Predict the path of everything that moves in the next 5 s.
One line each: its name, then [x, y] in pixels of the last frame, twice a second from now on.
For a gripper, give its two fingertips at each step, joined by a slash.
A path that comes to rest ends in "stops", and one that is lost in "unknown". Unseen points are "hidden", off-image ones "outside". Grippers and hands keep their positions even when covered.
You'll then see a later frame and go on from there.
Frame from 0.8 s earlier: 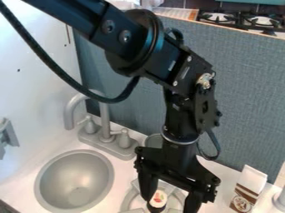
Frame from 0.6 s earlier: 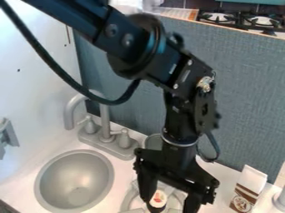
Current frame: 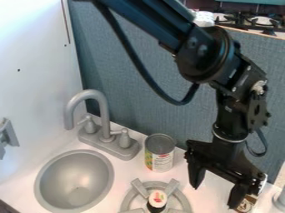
small brown and white milk carton: [248, 190] [248, 190] [248, 190] [248, 191] [249, 191] [250, 191] [238, 192] hidden hidden hidden hidden
black robot gripper: [195, 189]/[231, 208] [215, 179]/[249, 197] [225, 177]/[257, 195] [231, 177]/[262, 195] [234, 179]/[263, 195] [237, 181]/[265, 196] [224, 182]/[256, 198] outside outside outside outside

